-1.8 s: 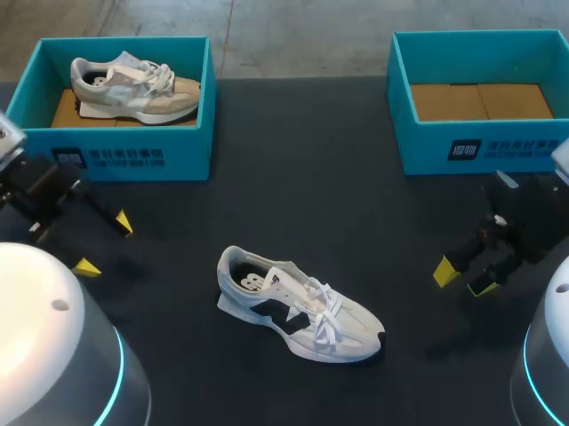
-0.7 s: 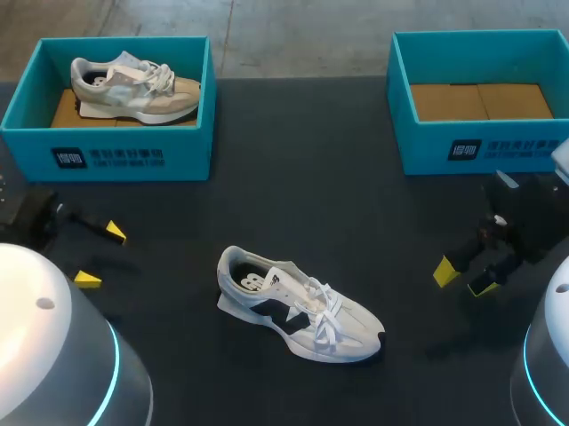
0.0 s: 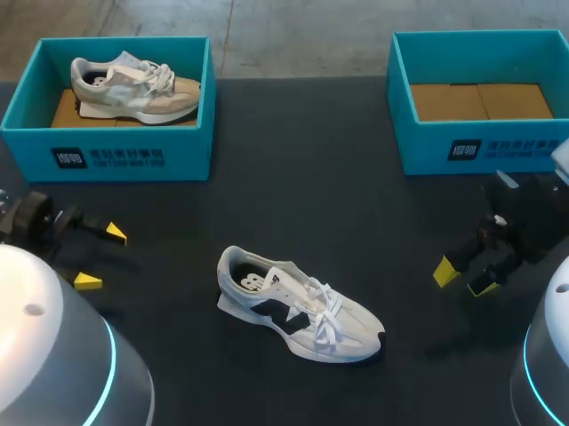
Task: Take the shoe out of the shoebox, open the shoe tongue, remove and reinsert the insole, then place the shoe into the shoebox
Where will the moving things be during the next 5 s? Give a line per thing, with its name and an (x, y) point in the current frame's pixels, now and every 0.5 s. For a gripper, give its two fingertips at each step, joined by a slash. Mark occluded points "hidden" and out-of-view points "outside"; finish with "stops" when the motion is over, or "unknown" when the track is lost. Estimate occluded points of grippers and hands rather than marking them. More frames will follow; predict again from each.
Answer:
robot's left gripper: (124, 243)/(103, 281) (139, 240)/(118, 277) (157, 252)/(138, 290) (169, 255)/(153, 294) (187, 256)/(171, 294) (195, 253)/(177, 290) (203, 249)/(183, 285) (213, 250)/(192, 285) (224, 254)/(204, 289) (229, 258)/(209, 292) (235, 263)/(213, 297)

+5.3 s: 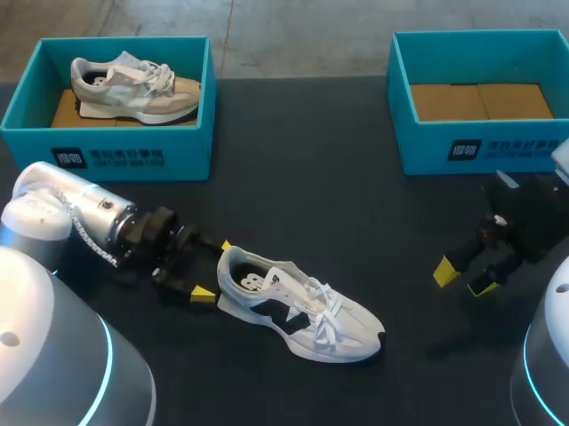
white sneaker with black logo: (300, 308) (300, 308) (300, 308) (300, 308) (300, 305) (294, 300) (289, 301) (289, 309) stops
robot's left gripper: (236, 260)/(215, 295) (241, 260)/(220, 294) (248, 263)/(226, 297) (249, 264)/(227, 298) (249, 263)/(227, 296) (241, 264)/(224, 290) (231, 266)/(216, 293) (231, 269)/(216, 297) (238, 265)/(215, 300) (245, 269)/(219, 304) (247, 275)/(224, 304)

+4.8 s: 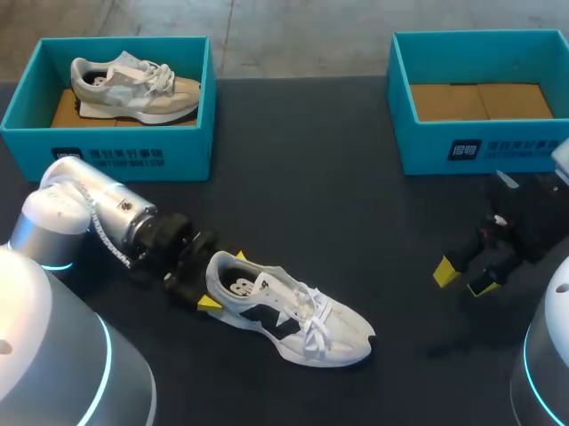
white sneaker with black logo: (289, 311) (287, 305) (285, 300) (286, 299) (286, 301) (286, 301) (286, 301) (286, 300) (283, 294) (285, 291) (287, 289)
robot's left gripper: (248, 273)/(222, 307) (243, 272)/(222, 302) (238, 272)/(221, 303) (239, 271)/(222, 306) (242, 271)/(223, 309) (250, 275)/(231, 311) (255, 277)/(236, 313) (255, 279)/(238, 313) (250, 276)/(237, 311) (249, 275)/(240, 311) (254, 275)/(246, 310)

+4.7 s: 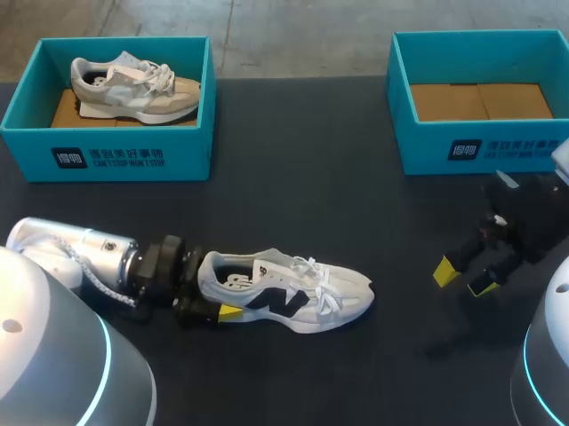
robot's right gripper: (440, 284)/(470, 291) (440, 284)/(470, 291) (440, 284)/(470, 291) (440, 284)/(470, 291) (437, 275)/(473, 284) (391, 243)/(443, 247) (374, 244)/(429, 242) (349, 242)/(407, 243) (311, 242)/(369, 244) (303, 241)/(361, 239) (274, 249)/(329, 242)

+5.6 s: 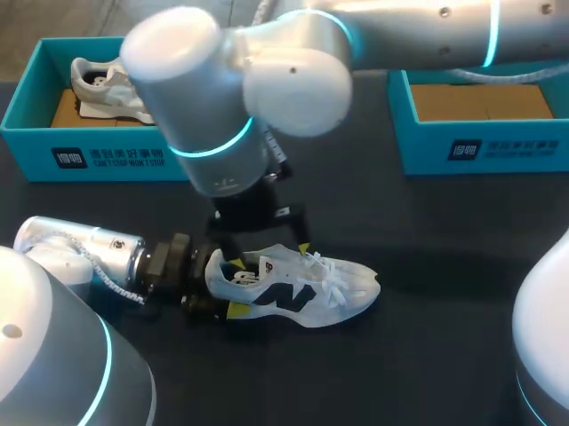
robot's right gripper: (247, 265)/(299, 253) (243, 276)/(291, 259) (251, 275)/(292, 253) (256, 274)/(294, 252) (267, 274)/(307, 253) (274, 274)/(315, 254) (286, 270)/(330, 253) (292, 258)/(338, 245) (283, 264)/(329, 254) (282, 267)/(329, 257) (298, 262)/(326, 257)

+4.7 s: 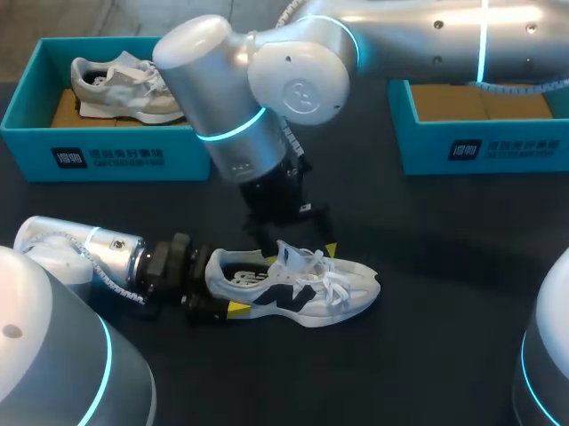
robot's right gripper: (286, 265)/(331, 256) (299, 260)/(327, 255) (294, 263)/(317, 260) (295, 261)/(312, 258) (300, 262)/(302, 262) (318, 262)/(320, 262) (347, 267)/(348, 267) (352, 272)/(353, 272) (353, 281)/(354, 282) (343, 277)/(362, 282) (319, 258)/(372, 265)

